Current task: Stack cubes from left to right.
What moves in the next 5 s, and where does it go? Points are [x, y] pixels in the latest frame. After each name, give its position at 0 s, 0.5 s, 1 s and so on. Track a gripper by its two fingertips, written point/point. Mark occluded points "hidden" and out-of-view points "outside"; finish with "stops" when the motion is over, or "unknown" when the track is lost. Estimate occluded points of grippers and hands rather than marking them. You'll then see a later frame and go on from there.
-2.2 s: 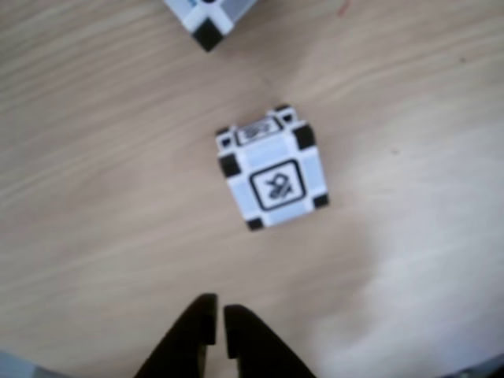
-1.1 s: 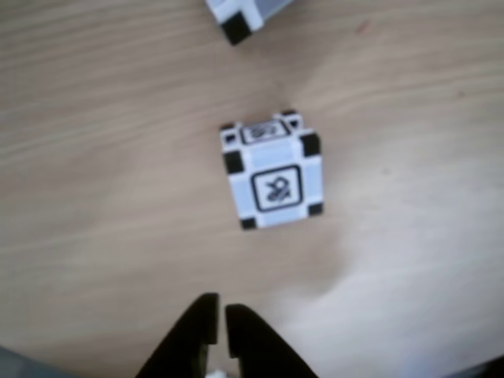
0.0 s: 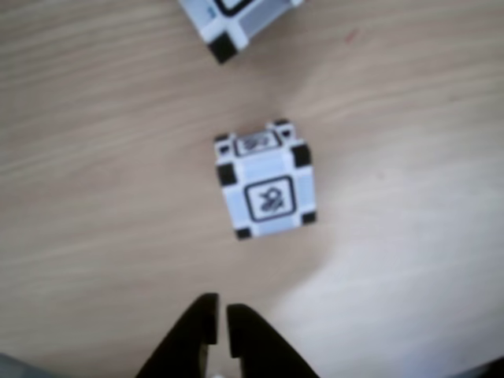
white cube with paperclip symbol: hidden hidden [209, 83] [221, 170] [267, 190] [307, 207] [327, 240] [334, 283] [347, 310] [362, 328] [342, 331]
white cube with angular spiral symbol: [235, 3] [204, 115] [160, 248] [201, 314] [261, 339] [280, 354] hidden hidden hidden hidden hidden
black two-finger gripper: [209, 295]/[235, 306] [209, 295]/[235, 306] [209, 295]/[235, 306] [209, 295]/[262, 304] [208, 295]/[382, 303] [208, 295]/[467, 322] [208, 296]/[502, 331] [207, 296]/[502, 332] [207, 296]/[498, 330] [207, 296]/[491, 327] [207, 296]/[454, 317]

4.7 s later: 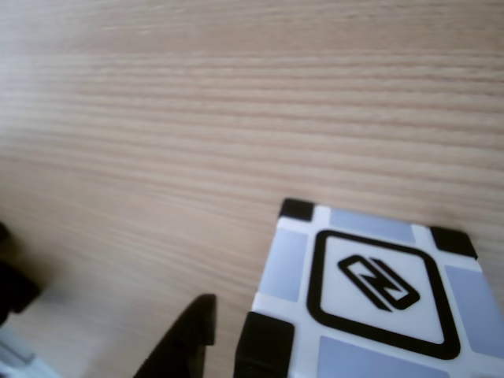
white cube with paperclip symbol: [374, 340] [321, 324] stops
white cube with angular spiral symbol: hidden hidden hidden [254, 258] [242, 124] [217, 6] [160, 3] [102, 0] [117, 0] [132, 0] [144, 0]
black two-finger gripper: [207, 296]/[490, 326] [206, 296]/[430, 310] stops

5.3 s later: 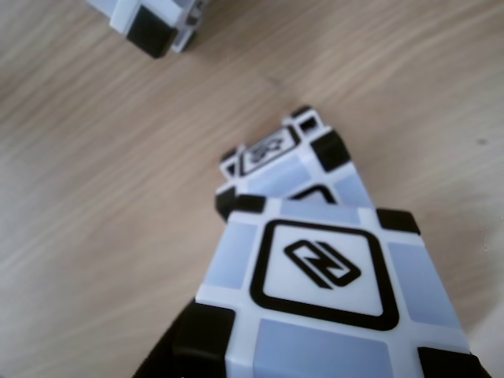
white cube with paperclip symbol: [323, 325] [313, 332] [303, 339] [310, 351] [329, 366] [258, 368] [186, 370] [114, 372] [122, 374] hidden hidden
white cube with angular spiral symbol: [150, 0] [159, 14] [169, 28] [207, 79] [264, 156] [279, 162] [294, 167] [309, 173] [305, 189] [350, 265] [346, 307]
black two-finger gripper: [208, 296]/[431, 310] [208, 296]/[461, 321] [208, 295]/[492, 333] [208, 295]/[502, 337] stops

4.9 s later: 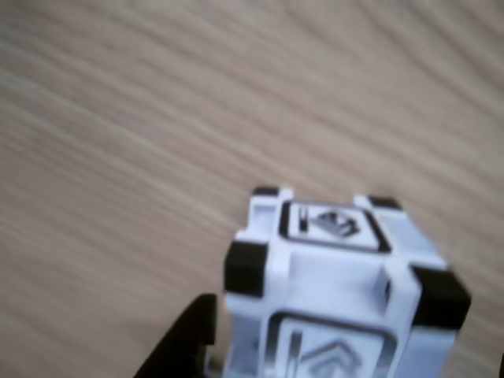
white cube with paperclip symbol: hidden hidden hidden hidden hidden hidden hidden [269, 217] [282, 208] [303, 194] [272, 179]
white cube with angular spiral symbol: [339, 303] [363, 339] [339, 343] [319, 332] stops
black two-finger gripper: [208, 295]/[502, 336] [207, 296]/[493, 329] [206, 296]/[450, 315] [206, 296]/[427, 309] stops

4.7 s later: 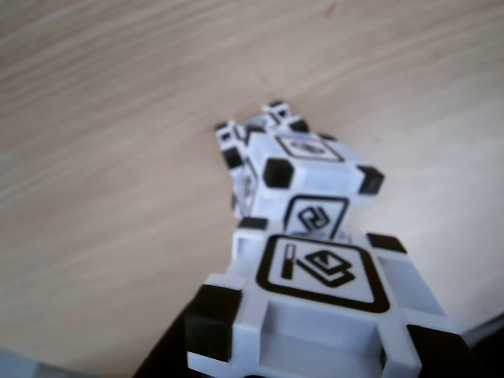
white cube with paperclip symbol: [305, 191] [250, 171] [246, 173] [258, 185] [262, 191] [267, 216] [277, 242] [294, 244] [289, 238] [268, 252] [233, 307]
white cube with angular spiral symbol: [321, 332] [321, 332] [321, 332] [321, 332] [321, 332] [321, 332] [321, 332] [321, 332] [328, 324] [315, 325] [260, 361]
black two-finger gripper: [208, 295]/[429, 309] [208, 295]/[429, 309] [208, 295]/[429, 309] [208, 295]/[429, 309] [208, 295]/[429, 309] [208, 295]/[429, 309] [208, 295]/[429, 309] [208, 295]/[429, 309] [208, 295]/[459, 321] [208, 295]/[502, 337] [209, 295]/[502, 338]

